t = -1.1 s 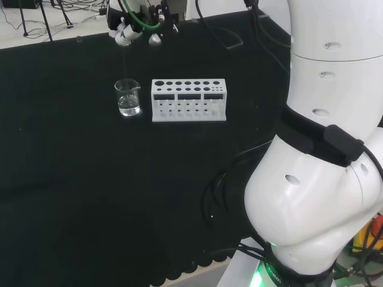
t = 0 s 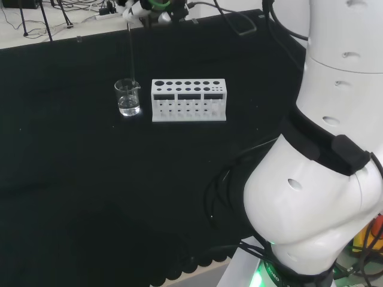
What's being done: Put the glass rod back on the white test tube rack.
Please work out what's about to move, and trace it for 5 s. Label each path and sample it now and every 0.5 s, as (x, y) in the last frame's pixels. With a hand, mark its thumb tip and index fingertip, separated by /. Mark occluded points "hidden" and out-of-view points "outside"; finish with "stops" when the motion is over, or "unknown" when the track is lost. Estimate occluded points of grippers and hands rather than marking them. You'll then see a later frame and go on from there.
clear glass rod: (131, 53) (147, 30) (195, 23) (223, 30) (223, 38) (217, 44) (218, 46) (218, 50) (218, 59) (216, 72) (216, 74)
five-fingered robot hand: (128, 19)/(127, 11) outside outside (226, 1)/(224, 0) (225, 9)/(223, 3) (219, 14)/(217, 8) (220, 16)/(218, 10) (219, 20)/(217, 14) (220, 28)/(217, 21) (216, 43)/(214, 35) (218, 45)/(214, 36)

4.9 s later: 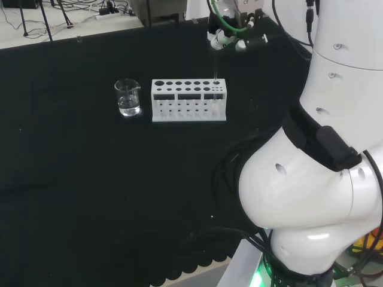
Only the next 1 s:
five-fingered robot hand: (217, 45)/(213, 37) (222, 41)/(218, 29) (226, 37)/(222, 21)

